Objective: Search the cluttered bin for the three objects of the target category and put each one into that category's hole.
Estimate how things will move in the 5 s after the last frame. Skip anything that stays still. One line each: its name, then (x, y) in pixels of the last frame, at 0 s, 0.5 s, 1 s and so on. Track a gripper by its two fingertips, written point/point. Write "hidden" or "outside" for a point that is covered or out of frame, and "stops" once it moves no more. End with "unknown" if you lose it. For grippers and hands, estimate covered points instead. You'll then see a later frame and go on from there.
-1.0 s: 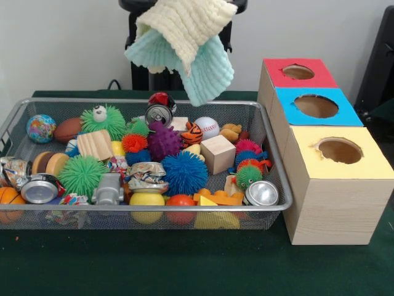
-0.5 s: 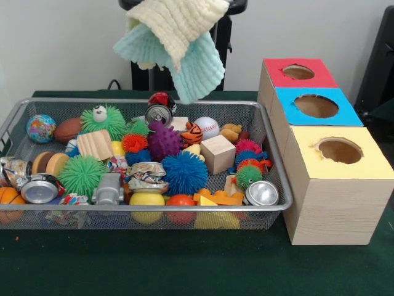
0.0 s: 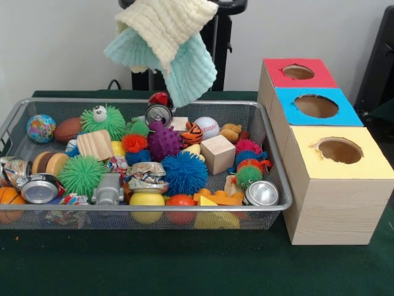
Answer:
cream cloth: (164, 25) (148, 37) (141, 43) (121, 44) (96, 48) (65, 50) (38, 51) (26, 53) (36, 155) (38, 185) (38, 185)
light blue cloth: (165, 59) (151, 70) (146, 75) (127, 77) (104, 81) (77, 84) (53, 86) (45, 88) (73, 146) (80, 160) (80, 160)
gripper: outside (140, 6)/(140, 6) (135, 11)/(135, 11) (115, 11)/(115, 11) (89, 14)/(89, 14) (61, 15)/(61, 15) (27, 15)/(27, 15) (10, 17)/(10, 17) (22, 17)/outside (28, 16)/outside (36, 12)/(1, 12)

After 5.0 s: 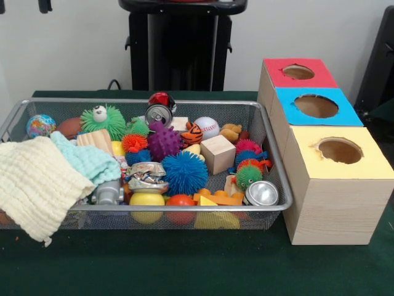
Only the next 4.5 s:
gripper: (34, 12)/outside (119, 19)/(87, 23) (160, 32)/(132, 38) (147, 59)/(121, 64) (144, 86)/(120, 93) (159, 109)/(137, 117) (167, 125)/(146, 133) (159, 123)/(138, 131) (154, 121)/(133, 128) (174, 131)/(155, 139)

